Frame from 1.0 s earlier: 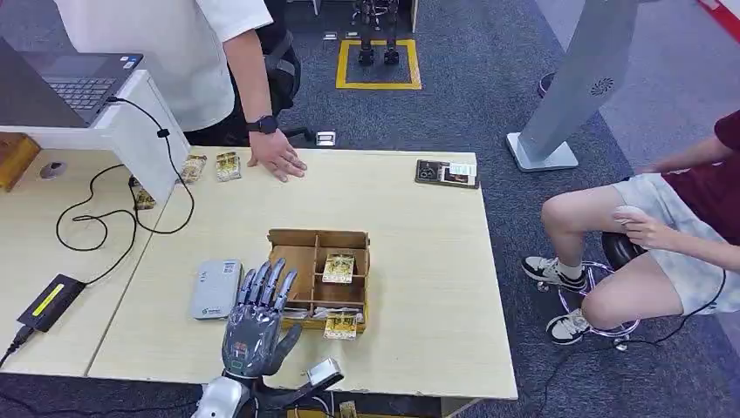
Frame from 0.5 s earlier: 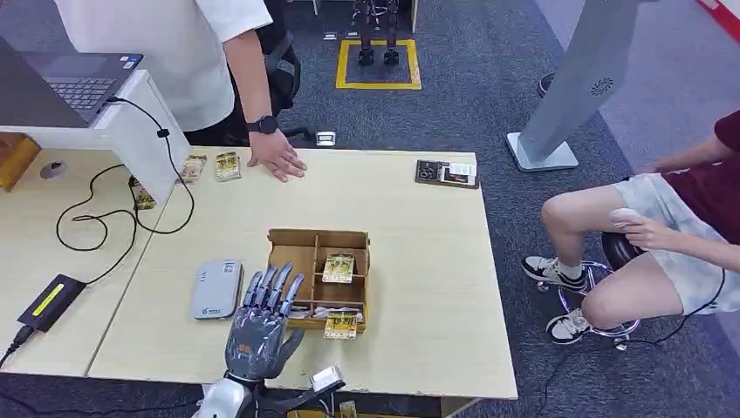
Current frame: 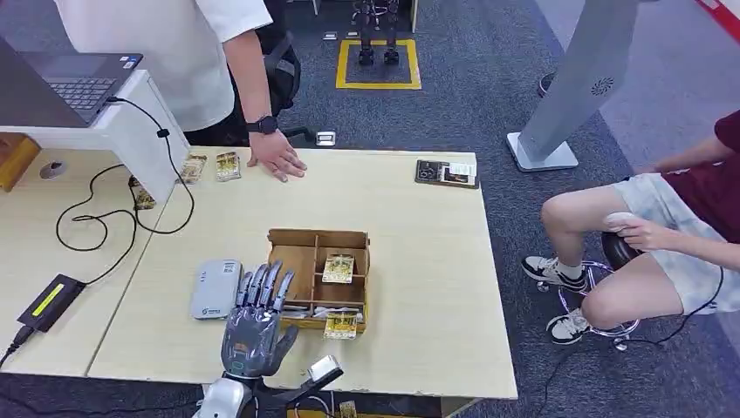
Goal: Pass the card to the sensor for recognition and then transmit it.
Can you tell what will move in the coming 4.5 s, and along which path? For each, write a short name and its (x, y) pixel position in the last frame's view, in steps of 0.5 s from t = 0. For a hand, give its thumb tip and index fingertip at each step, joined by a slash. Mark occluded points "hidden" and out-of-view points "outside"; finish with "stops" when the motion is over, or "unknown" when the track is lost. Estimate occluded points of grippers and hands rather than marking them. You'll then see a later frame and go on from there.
yellow card packet: hidden hidden hidden hidden (286, 247) (277, 179) (273, 154) hidden (194, 164) (193, 167)
five-fingered robot hand: (296, 327)/(291, 272) (287, 321)/(281, 272) (281, 314)/(284, 300) (286, 312)/(291, 301) (276, 253)/(277, 240) (271, 184)/(271, 171) (271, 159)/(270, 144) (298, 177)/(265, 109) (292, 207)/(246, 140) (276, 252)/(213, 193)
standing person's right-side hand with watch: (249, 165)/(284, 180) (249, 165)/(284, 180) (249, 165)/(284, 181) (249, 165)/(284, 181) (262, 171)/(273, 185) (264, 169)/(275, 191) (267, 152)/(280, 167) (239, 151)/(251, 162) (193, 147)/(200, 157) (209, 156)/(225, 159)
seated person's hand: (615, 215)/(608, 224) (615, 215)/(609, 224) (615, 215)/(608, 224) (623, 187)/(619, 195) (624, 136)/(616, 143) (613, 113)/(605, 120) (619, 98)/(609, 104) (640, 113)/(630, 119) (693, 149)/(682, 155) outside

